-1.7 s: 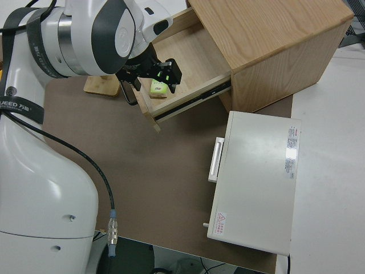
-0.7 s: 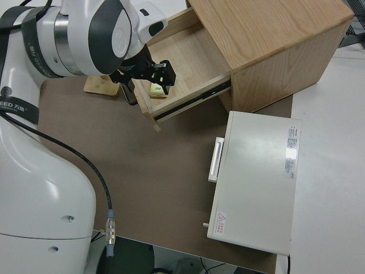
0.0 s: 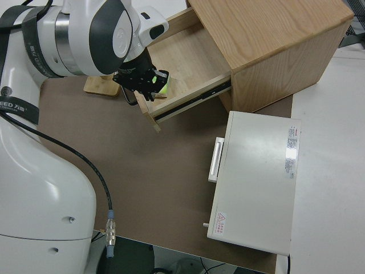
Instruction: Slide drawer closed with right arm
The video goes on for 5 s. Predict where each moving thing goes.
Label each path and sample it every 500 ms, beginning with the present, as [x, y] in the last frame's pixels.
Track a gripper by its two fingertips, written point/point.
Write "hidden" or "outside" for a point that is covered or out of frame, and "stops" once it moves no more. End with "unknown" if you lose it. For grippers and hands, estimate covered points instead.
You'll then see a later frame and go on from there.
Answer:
wooden drawer with black handle: [175, 68] [175, 68] [175, 68] [175, 68] [175, 68] [175, 68] [175, 68] [175, 68] [177, 67] [186, 63] [198, 57]
small green carton: [160, 85] [160, 85] [160, 85] [160, 85] [160, 85] [160, 85] [160, 85] [160, 85] [163, 84] [171, 79] [184, 73]
black robot gripper: [148, 100]/[152, 101] [138, 96]/[142, 97] [121, 93]/[124, 93] [100, 91]/[103, 89] [92, 90]/[96, 88] [97, 92]/[101, 89] [105, 91]/[109, 88] [112, 89]/[116, 86] [118, 85]/[122, 83] [127, 81]/[131, 78] [140, 78]/[145, 75]

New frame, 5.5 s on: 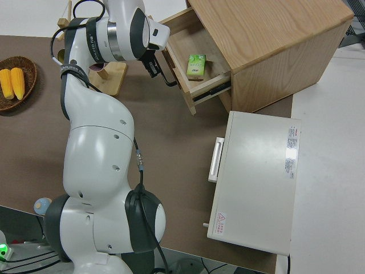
wooden drawer with black handle: [210, 51] [219, 47] [229, 42] [238, 37] [242, 36] [246, 34] [249, 33] stops
small green carton: [196, 67] [206, 63] [216, 58] [225, 54] hidden hidden hidden hidden hidden hidden hidden
black robot gripper: [154, 77]/[159, 74] [165, 78]/[171, 74] [177, 79]/[182, 75] [188, 78]/[194, 74] [192, 77]/[198, 73] [195, 76]/[201, 72] [195, 75]/[201, 72] [170, 72]/[174, 70] [149, 72]/[151, 70] [151, 85]/[154, 84] [153, 98]/[156, 98]

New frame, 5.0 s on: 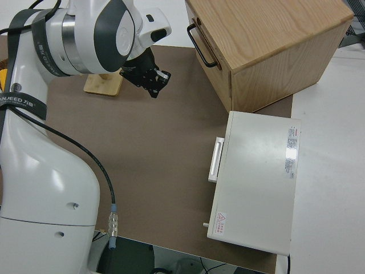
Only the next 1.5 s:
black robot gripper: [153, 98]/[156, 98] [149, 100]/[163, 103] [140, 95]/[166, 101] [135, 90]/[168, 97]

